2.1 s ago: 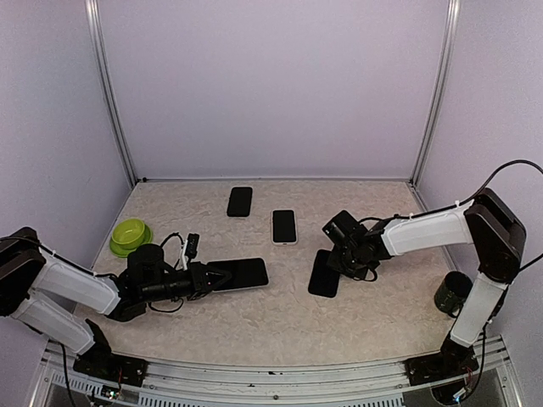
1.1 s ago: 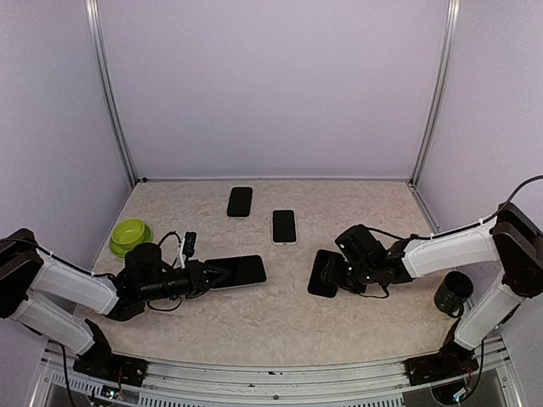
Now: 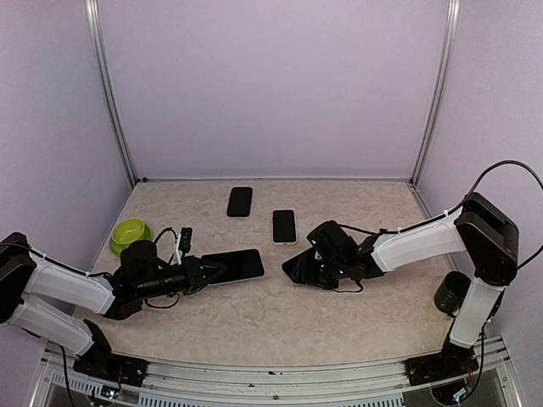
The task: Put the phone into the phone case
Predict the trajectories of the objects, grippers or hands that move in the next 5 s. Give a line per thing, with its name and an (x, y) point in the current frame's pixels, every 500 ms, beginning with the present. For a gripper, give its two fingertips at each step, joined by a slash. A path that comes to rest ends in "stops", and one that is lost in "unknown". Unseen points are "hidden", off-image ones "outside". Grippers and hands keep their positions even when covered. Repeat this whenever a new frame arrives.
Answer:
black smartphone: (232, 266) (233, 267) (237, 268) (238, 270) (239, 271) (239, 273) (246, 277) (263, 277) (273, 281) (279, 282) (281, 282)
black phone case: (309, 263) (309, 263) (309, 263) (309, 263) (298, 276) (290, 288) stops
robot's left gripper: (224, 268)/(225, 267) (225, 268)/(226, 267) (230, 269)/(232, 268) (231, 272)/(232, 270) (233, 273)/(234, 272) (233, 274)/(234, 273) (240, 278)/(241, 276) (257, 280)/(259, 278) (268, 283)/(269, 281) (273, 283)/(275, 280) (277, 283)/(279, 281)
robot's right gripper: (292, 275)/(308, 280) (315, 224)/(336, 229) (322, 231)/(341, 235) (313, 241)/(328, 245) (303, 258)/(317, 261) (299, 272)/(316, 277) (306, 266)/(325, 274) (313, 259)/(336, 266) (312, 262)/(334, 267) (307, 266)/(328, 272) (302, 266)/(321, 272)

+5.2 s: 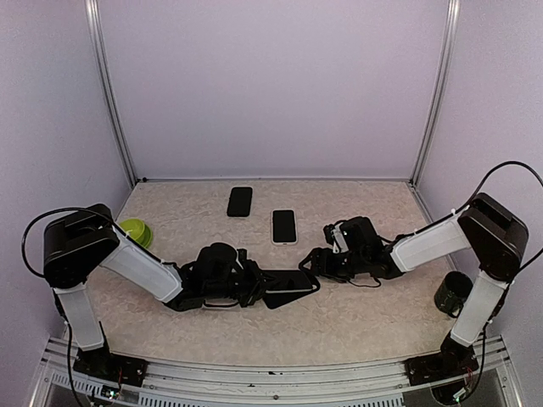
black smartphone: (283, 282) (285, 282) (287, 282) (288, 282) (289, 282) (287, 284) (284, 285) (292, 280) (296, 279) (299, 279) (302, 279)
black phone case: (289, 289) (289, 289) (289, 289) (290, 288) (290, 287) (288, 289) (286, 290) (293, 285) (297, 283) (300, 283) (303, 283)
robot's left gripper: (278, 283)/(279, 281) (279, 284)/(281, 281) (281, 284)/(282, 282) (283, 284)/(285, 282) (284, 285)/(285, 282) (283, 285)/(284, 283) (280, 287)/(281, 285) (285, 281)/(286, 280) (289, 281)/(289, 280) (294, 282)/(294, 281) (295, 283)/(296, 281)
robot's right gripper: (299, 267)/(318, 272) (295, 269)/(314, 275) (295, 269)/(313, 275) (294, 269)/(313, 275) (295, 268)/(313, 275) (295, 270)/(314, 277) (300, 264)/(319, 271) (302, 270)/(319, 274) (298, 273)/(310, 278) (299, 277)/(306, 282) (302, 278)/(306, 282)

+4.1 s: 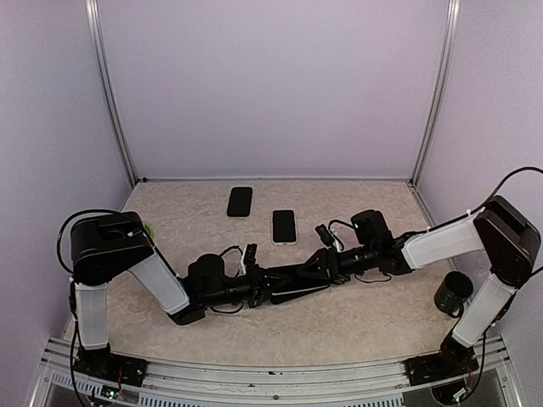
black smartphone: (297, 279) (300, 279) (302, 279) (304, 279) (304, 280) (305, 280) (307, 278) (310, 276) (314, 273) (321, 267) (320, 273)
black phone case: (298, 283) (300, 283) (303, 283) (305, 283) (305, 283) (305, 281) (307, 279) (310, 277) (314, 274) (321, 268) (320, 273)
robot's left gripper: (289, 281)/(290, 279) (294, 282)/(295, 281) (295, 283)/(296, 281) (296, 282)/(296, 281) (295, 286)/(297, 281) (289, 282)/(292, 276) (275, 278)/(278, 272) (267, 270)/(272, 265) (265, 269)/(269, 265) (268, 268)/(272, 265) (275, 269)/(277, 267)
robot's right gripper: (298, 273)/(309, 278) (300, 277)/(306, 282) (303, 278)/(306, 282) (304, 277)/(306, 281) (304, 279)/(304, 280) (304, 275)/(304, 277) (309, 274)/(309, 275) (312, 272)/(312, 273) (316, 269)/(316, 270) (324, 264)/(323, 264) (323, 272)/(323, 271)

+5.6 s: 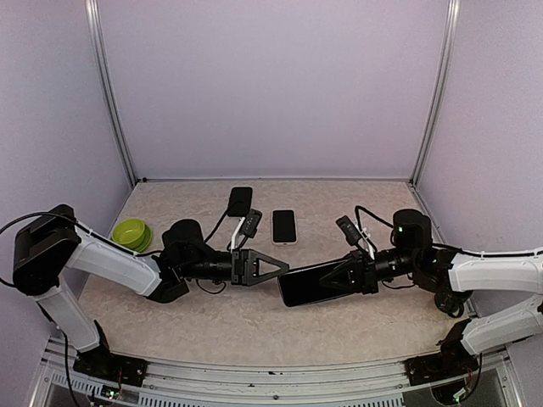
black smartphone: (317, 282) (319, 282) (322, 272) (322, 264) (322, 264) (321, 266) (314, 282) (310, 293) (307, 295) (292, 273) (278, 244)
black phone case: (317, 282) (319, 282) (322, 272) (322, 264) (322, 264) (321, 266) (314, 282) (310, 293) (307, 295) (292, 273) (278, 244)
robot's left gripper: (287, 269)/(288, 269) (289, 277)/(289, 278) (284, 269)/(286, 272) (286, 277)/(288, 280) (291, 283)/(291, 283) (279, 270)/(283, 274) (278, 253)/(284, 265) (293, 283)/(297, 298) (296, 297)/(297, 299) (287, 285)/(288, 288) (269, 249)/(270, 250)
robot's right gripper: (320, 282)/(320, 280) (322, 281)/(321, 279) (323, 272)/(323, 270) (325, 263)/(324, 261) (323, 262)/(323, 260) (325, 265)/(325, 263) (316, 282)/(316, 280) (310, 291)/(310, 290) (308, 294)/(307, 291) (316, 274)/(316, 256) (321, 260)/(323, 251)

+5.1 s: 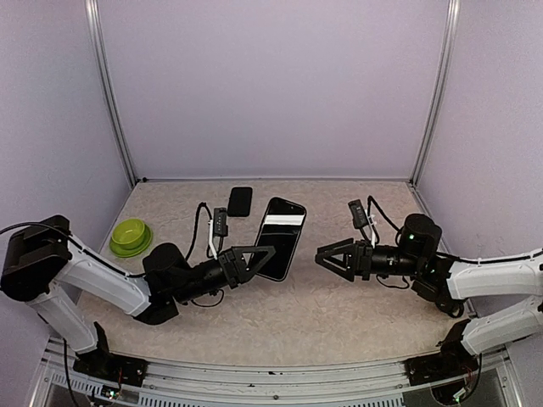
black smartphone: (279, 239) (291, 253) (294, 253) (293, 250) (311, 208) (320, 200) (323, 193) (323, 192) (324, 193) (325, 196) (326, 200)
black phone case: (279, 239) (291, 253) (294, 253) (293, 250) (311, 208) (320, 200) (323, 193) (323, 192) (324, 193) (325, 196) (326, 200)
robot's left gripper: (273, 249)/(274, 249) (286, 263)/(287, 263) (290, 263)/(291, 263) (275, 261)/(282, 263) (229, 238)/(241, 238) (204, 255)/(221, 253) (193, 260)/(208, 257) (192, 263)/(207, 259) stops
robot's right gripper: (317, 258)/(319, 251) (305, 255)/(305, 253) (303, 253)/(302, 252) (302, 247)/(302, 247) (319, 203)/(321, 204) (326, 198)/(328, 198) (328, 190)/(330, 190) (329, 189)/(330, 190) (331, 190)/(334, 191) stops

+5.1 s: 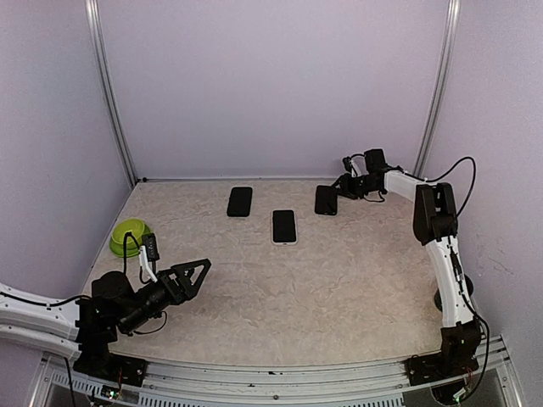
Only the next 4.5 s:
robot's left gripper: (193, 267)/(209, 262) (193, 269)/(210, 264) (192, 272)/(210, 267) (192, 272)/(209, 268) (191, 274)/(208, 269) (190, 274)/(207, 270) (189, 275)/(205, 270) (189, 275)/(205, 270) (190, 276)/(206, 271) (192, 278)/(209, 274)
robot's right gripper: (332, 190)/(337, 192) (321, 198)/(342, 201) (313, 204)/(339, 203) (315, 203)/(341, 204) (314, 202)/(340, 206) (310, 200)/(337, 204) (312, 204)/(338, 208) (314, 205)/(335, 206) (315, 207)/(336, 206) (315, 207)/(341, 208)

